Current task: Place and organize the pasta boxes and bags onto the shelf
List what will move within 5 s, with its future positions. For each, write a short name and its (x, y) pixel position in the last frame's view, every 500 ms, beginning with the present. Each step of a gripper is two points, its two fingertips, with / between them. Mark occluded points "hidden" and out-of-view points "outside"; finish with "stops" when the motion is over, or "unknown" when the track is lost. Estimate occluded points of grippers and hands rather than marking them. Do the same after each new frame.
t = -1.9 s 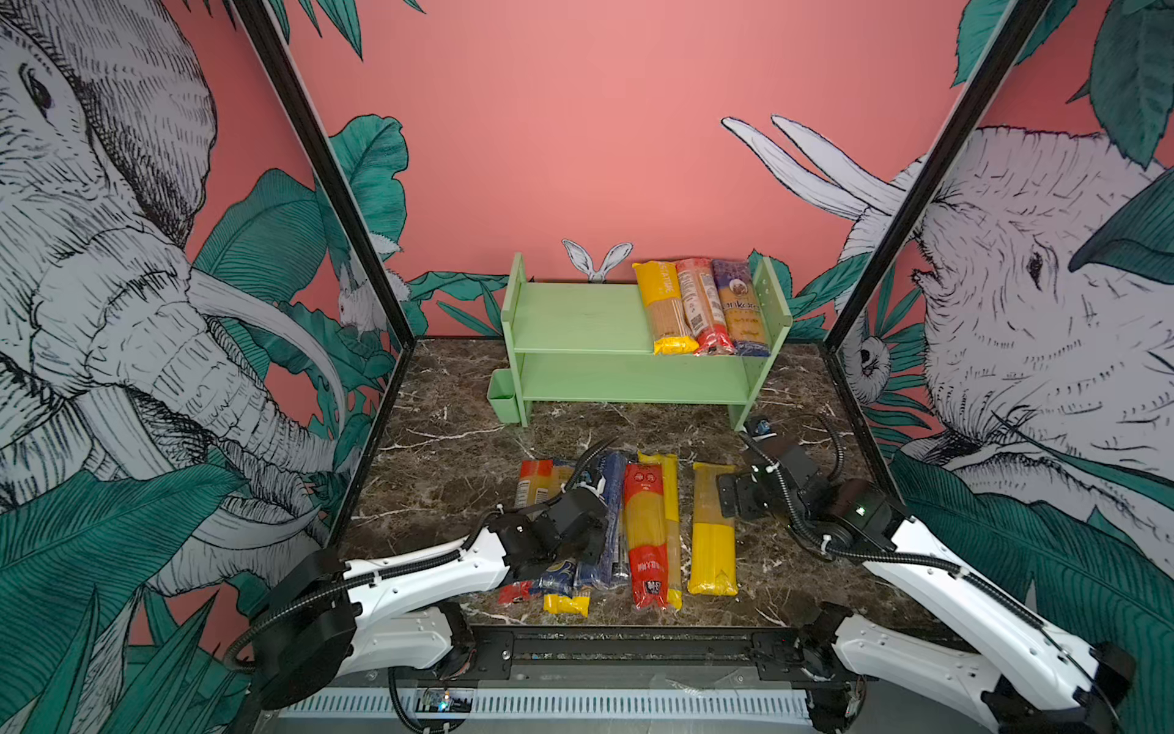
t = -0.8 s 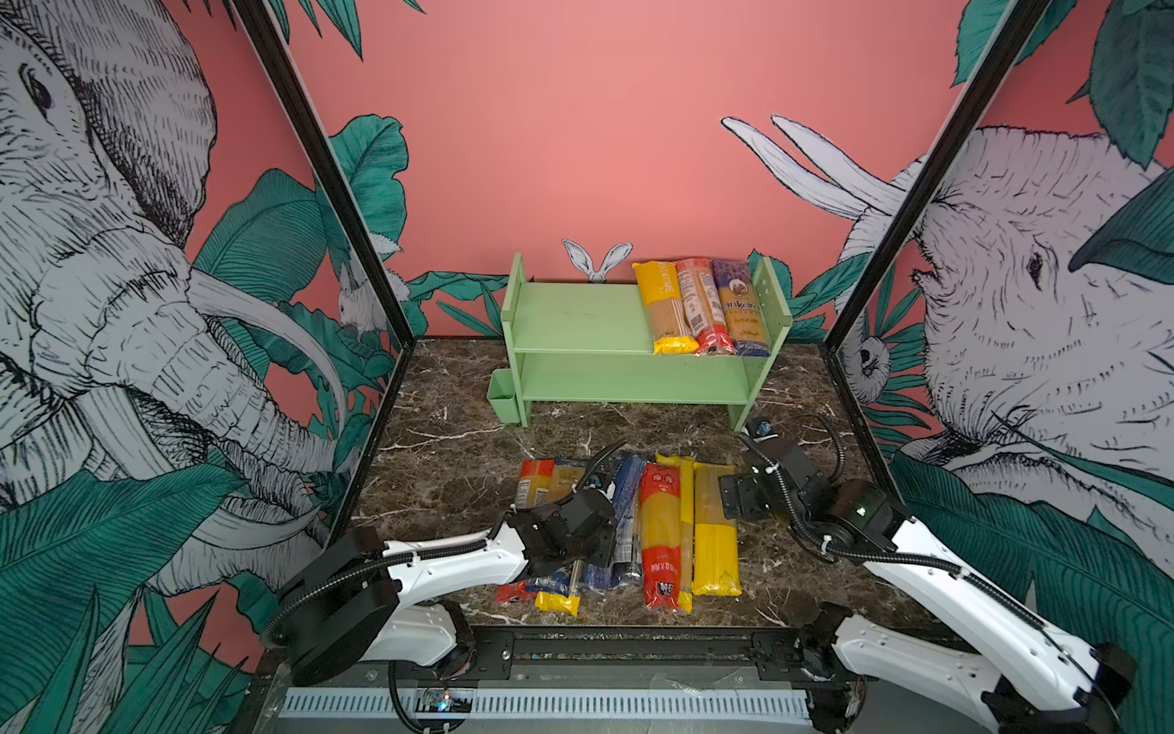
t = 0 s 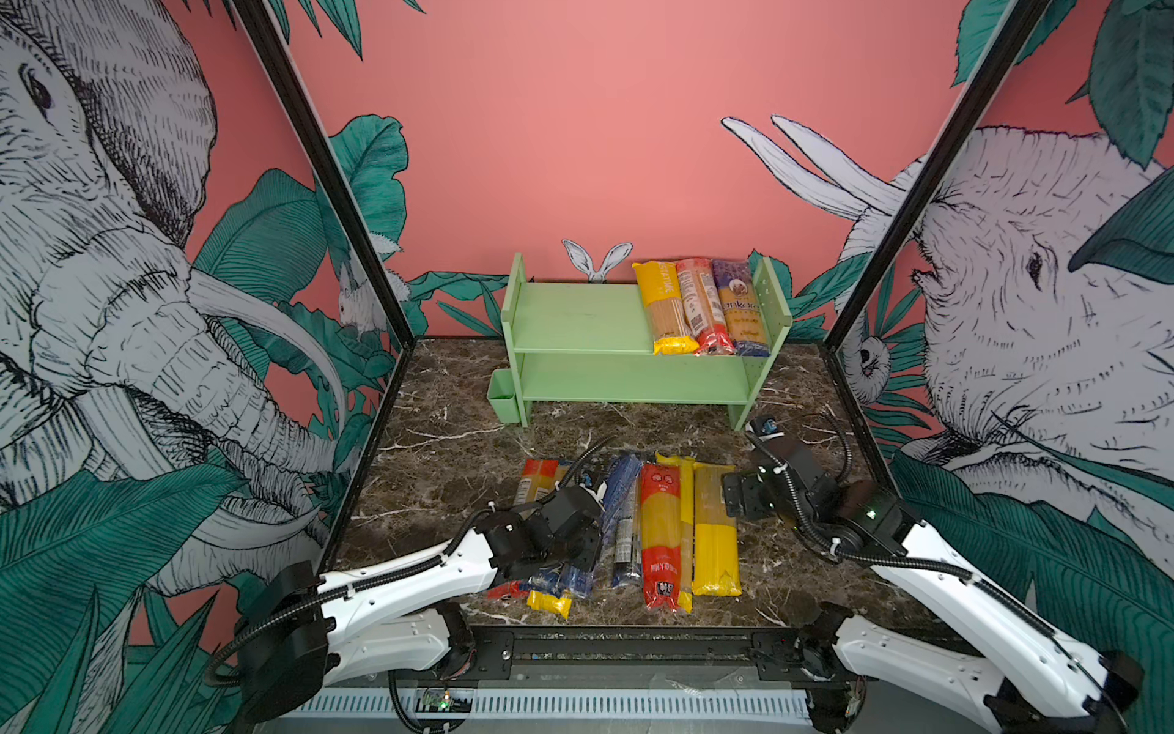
blue spaghetti bag: (602, 523) (593, 498) (593, 433) (604, 329) (608, 285) (619, 293) (624, 289) (630, 301) stops
robot's left gripper: (594, 535)/(601, 538) (581, 517)/(589, 520) (580, 454)/(589, 458) (594, 327)/(604, 329) (608, 299)/(617, 298) (615, 302)/(623, 301) (619, 297)/(630, 294) (622, 285)/(638, 281) (628, 294)/(641, 290) (634, 292)/(648, 290) (635, 301)/(658, 304)
robot's right gripper: (723, 481)/(774, 473) (726, 479)/(778, 471) (727, 464)/(780, 457) (718, 437)/(771, 428) (725, 418)/(780, 410) stops

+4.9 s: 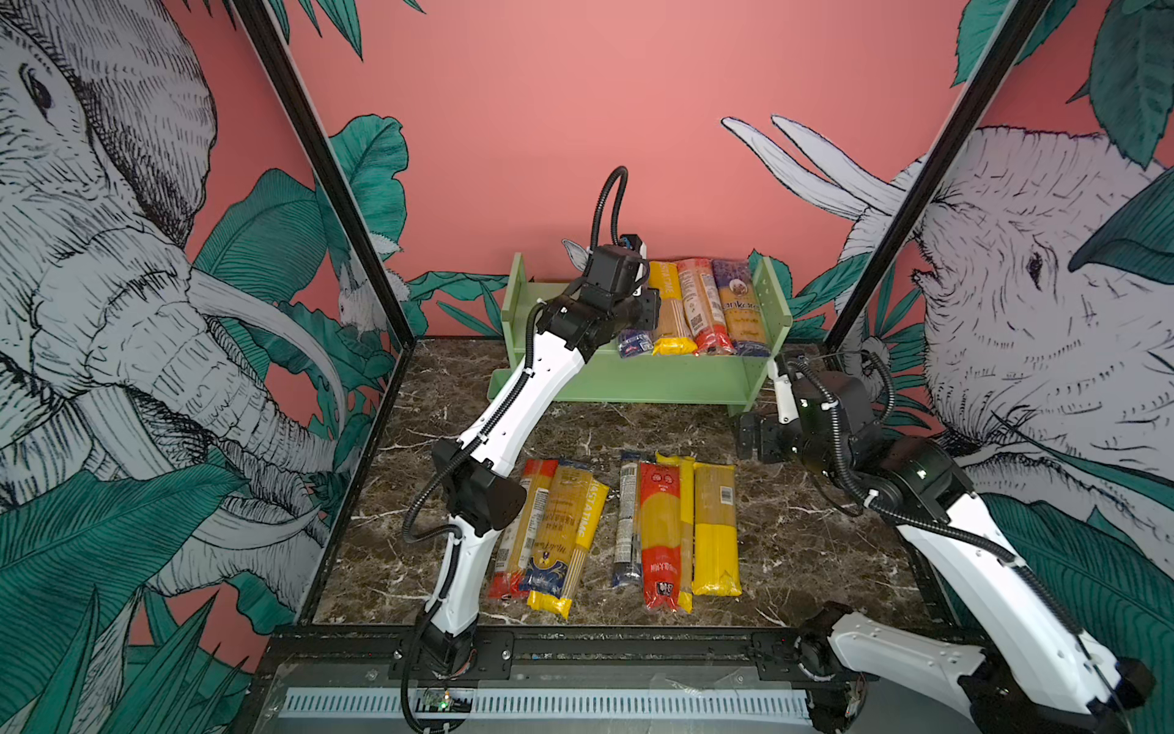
blue spaghetti bag: (633, 301) (633, 301) (632, 301) (627, 300) (622, 299) (617, 299) stops
robot's left gripper: (638, 300)/(660, 301) (628, 307)/(651, 310) (623, 307)/(644, 311) (615, 308)/(634, 311) (610, 307)/(627, 310) (606, 307)/(620, 309) (604, 308)/(616, 309) (592, 310)/(600, 310) (599, 314)/(622, 314) (581, 329)/(609, 331) (594, 329)/(620, 330)

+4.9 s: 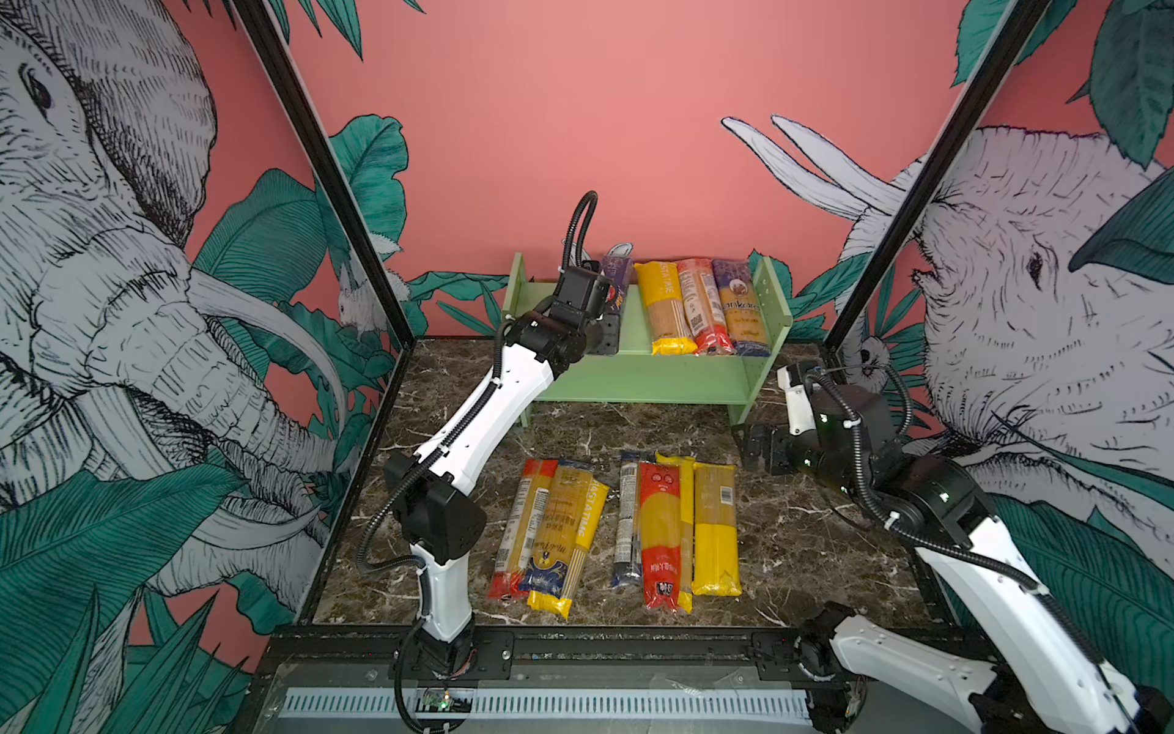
clear spaghetti bag with navy end: (558, 530) (558, 530) (558, 530) (558, 530) (558, 530) (558, 530) (558, 530) (559, 529) (557, 527) (553, 522) (549, 484)
robot's left gripper: (591, 329)/(618, 330) (615, 327)/(640, 327) (611, 329)/(645, 333) (553, 364)/(603, 377) (513, 483)/(560, 491) (507, 525)/(552, 529) (521, 535)/(565, 541) (528, 547)/(573, 557) (542, 548)/(558, 551) (539, 544)/(555, 548) (534, 511)/(550, 515)
robot's right gripper: (734, 429)/(786, 425) (734, 428)/(786, 425) (738, 430)/(790, 427) (730, 436)/(781, 433) (700, 462)/(751, 456) (637, 486)/(682, 474) (611, 495)/(654, 483) (616, 491)/(660, 480) (644, 491)/(689, 479) (657, 489)/(703, 478) (663, 487)/(709, 476)

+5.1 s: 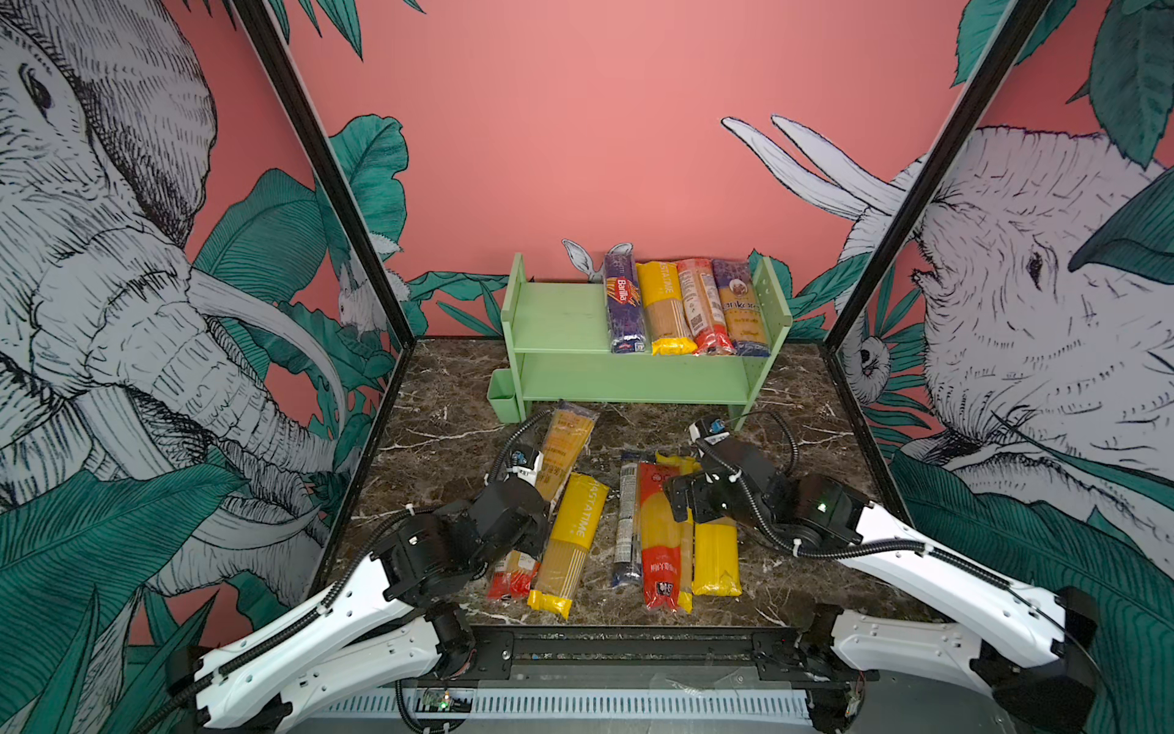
clear spaghetti bag with navy end: (548, 475) (570, 367) (587, 302) stops
robot's left gripper: (531, 501)/(548, 505) (542, 400)/(562, 405) (570, 307)/(587, 308) (578, 314)/(593, 313) (586, 312)/(601, 310) (583, 315)/(612, 311) (586, 297)/(626, 295) (563, 355)/(609, 359) (523, 434)/(575, 444) (501, 484)/(551, 492) (494, 522)/(542, 527)
robot's right gripper: (665, 486)/(712, 475) (682, 472)/(730, 462) (701, 455)/(750, 447) (713, 447)/(762, 443) (713, 449)/(761, 446) (717, 450)/(765, 448) (724, 454)/(772, 451) (723, 460)/(770, 459) (691, 476)/(735, 474) (657, 479)/(703, 474) (640, 480)/(685, 472)

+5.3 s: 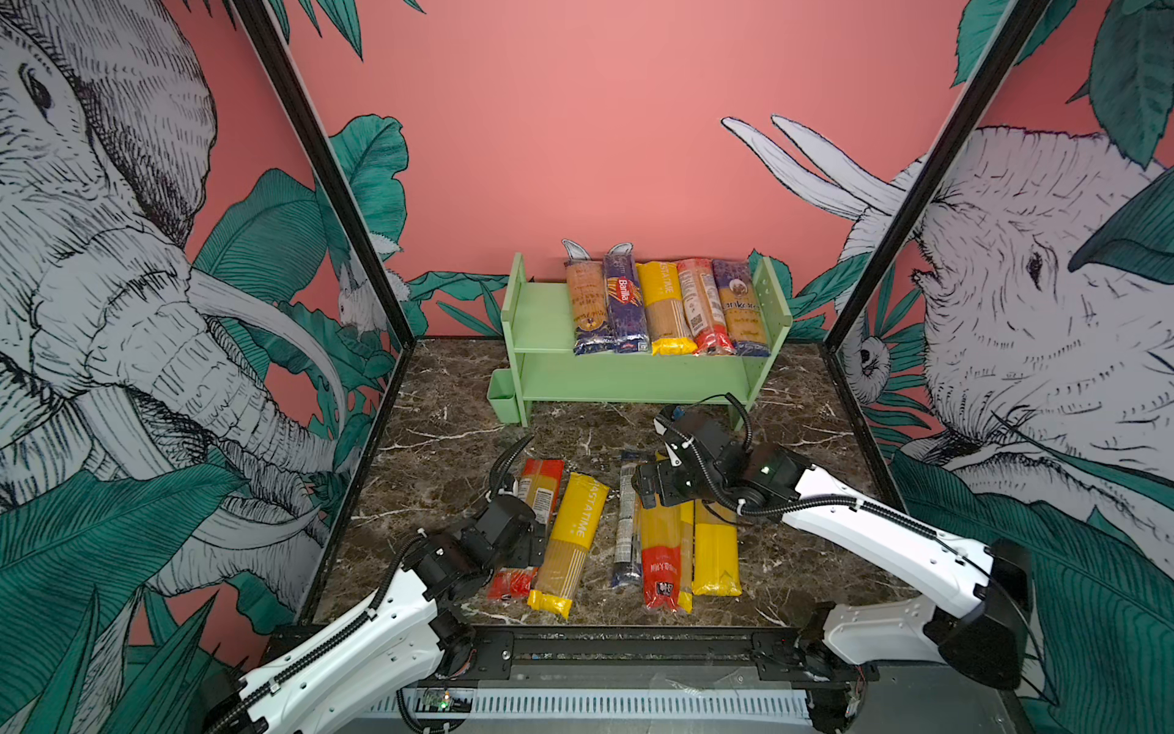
red spaghetti bag with white label: (526, 528) (526, 528) (527, 528) (531, 525) (539, 521) (540, 512) (533, 509) (519, 508) (515, 473) (554, 397) (570, 319)
robot's left gripper: (491, 531)/(539, 533) (490, 541)/(537, 540) (491, 553)/(538, 550) (511, 546)/(549, 546) (517, 543)/(556, 541) (525, 542)/(544, 540) (531, 538)/(539, 538) (514, 526)/(522, 526) (503, 503)/(513, 505) (528, 429)/(539, 431) (565, 337)/(574, 339)
robot's right gripper: (634, 483)/(678, 473) (629, 480)/(673, 469) (629, 482)/(673, 471) (638, 488)/(682, 477) (649, 489)/(694, 478) (653, 495)/(697, 483) (660, 493)/(704, 482) (661, 492)/(705, 481) (665, 485)/(710, 474) (668, 478)/(714, 466) (658, 443)/(705, 427)

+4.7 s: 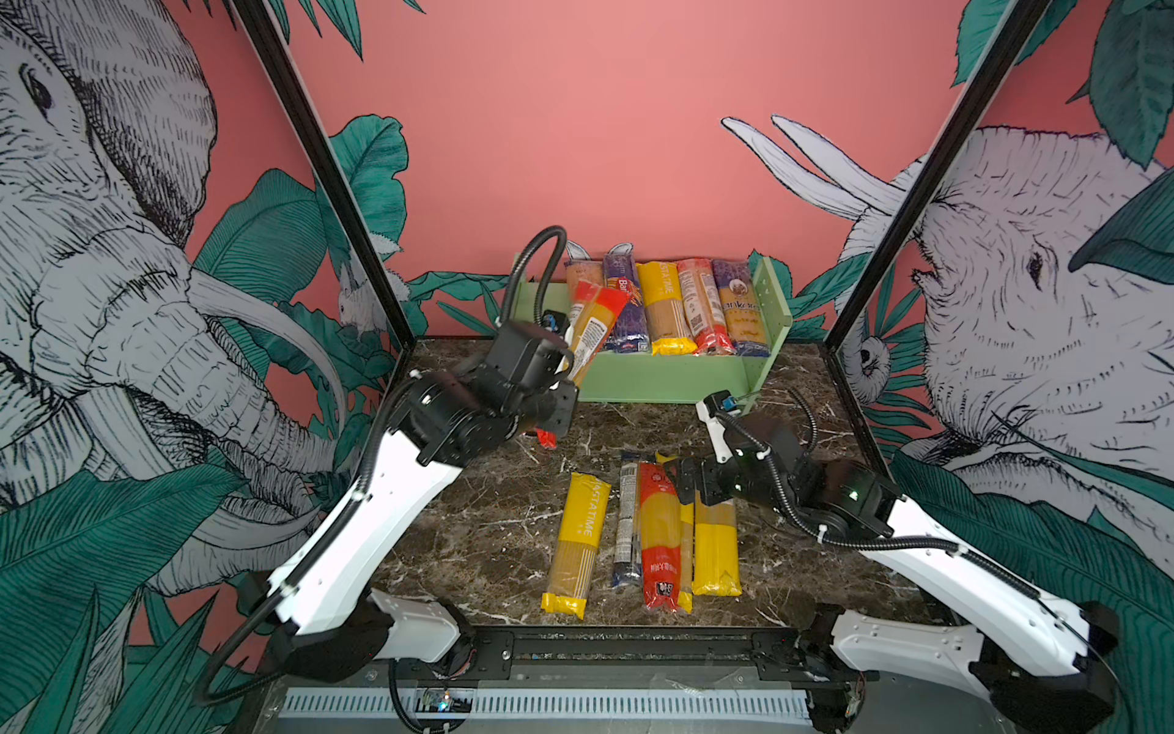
red spaghetti bag with white label: (576, 361) (566, 295) (558, 292) (547, 284) (547, 297) stops
robot's left gripper: (555, 389)/(565, 392) (560, 316)/(569, 317) (552, 313)/(561, 313) (541, 305)/(553, 304) (539, 295)/(566, 293) (539, 332)/(575, 331) (529, 438)/(575, 441) (538, 487)/(581, 492) (560, 516)/(605, 532) (561, 508)/(608, 525) (564, 501)/(610, 522)
robot's right gripper: (665, 467)/(711, 454) (663, 430)/(710, 417) (674, 419)/(720, 410) (674, 417)/(719, 409) (675, 416)/(720, 409) (674, 442)/(721, 432) (655, 499)/(703, 483) (645, 549)/(693, 534) (635, 575)/(681, 558) (644, 579)/(689, 565) (634, 578)/(679, 565)

